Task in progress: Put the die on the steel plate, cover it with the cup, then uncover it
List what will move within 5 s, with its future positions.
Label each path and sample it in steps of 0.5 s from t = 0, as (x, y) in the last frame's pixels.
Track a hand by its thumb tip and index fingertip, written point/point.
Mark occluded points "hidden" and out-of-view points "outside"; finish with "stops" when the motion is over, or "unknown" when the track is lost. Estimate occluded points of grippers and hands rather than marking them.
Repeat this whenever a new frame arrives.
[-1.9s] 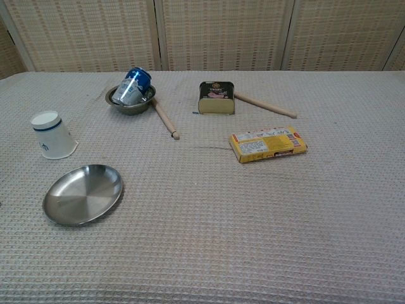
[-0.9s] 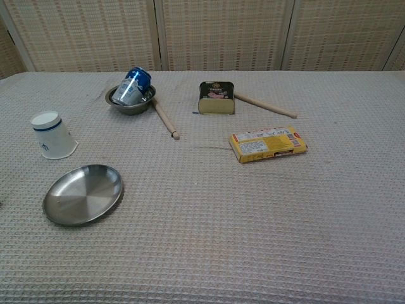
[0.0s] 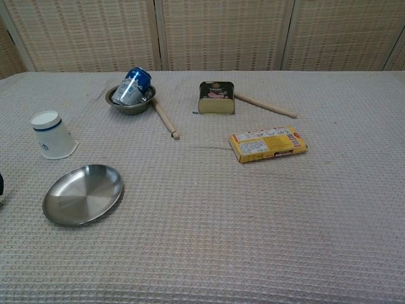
white die: (1, 198) hidden hidden (21, 178) (66, 183) (90, 186) stops
white paper cup with blue stripe: (54, 136) (54, 136) (54, 136) (54, 136) (54, 136) (54, 136) (54, 136) (54, 136) (54, 136) (54, 132) (70, 146)
robot hand with black fingers: (0, 205)/(1, 193) (0, 206)/(1, 196) (3, 200)/(4, 187) (20, 184)/(28, 168) (56, 188)/(74, 162) (68, 179)/(92, 144) (38, 144)/(57, 96) (36, 137)/(57, 97) (43, 135)/(63, 109) (47, 131)/(63, 111) (56, 145)/(76, 123)

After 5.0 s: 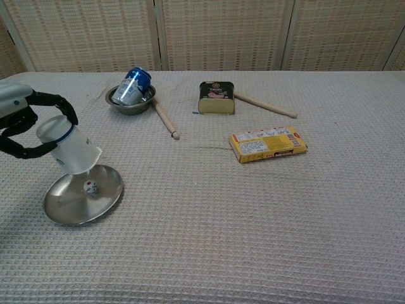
white die: (90, 186) hidden hidden hidden hidden hidden hidden hidden hidden (74, 193) (74, 193)
white paper cup with blue stripe: (70, 146) (89, 174) (80, 180) (70, 189) (76, 170) (74, 174) (68, 190) (76, 172) (68, 180) (41, 164) (6, 156)
robot hand with black fingers: (56, 145)/(76, 123) (77, 175)/(98, 154) (69, 181)/(91, 161) (58, 189)/(82, 169) (65, 172)/(86, 152) (64, 176)/(86, 156) (55, 191)/(80, 171) (66, 174)/(88, 155) (58, 181)/(81, 162) (30, 165)/(52, 145) (0, 160)/(11, 136)

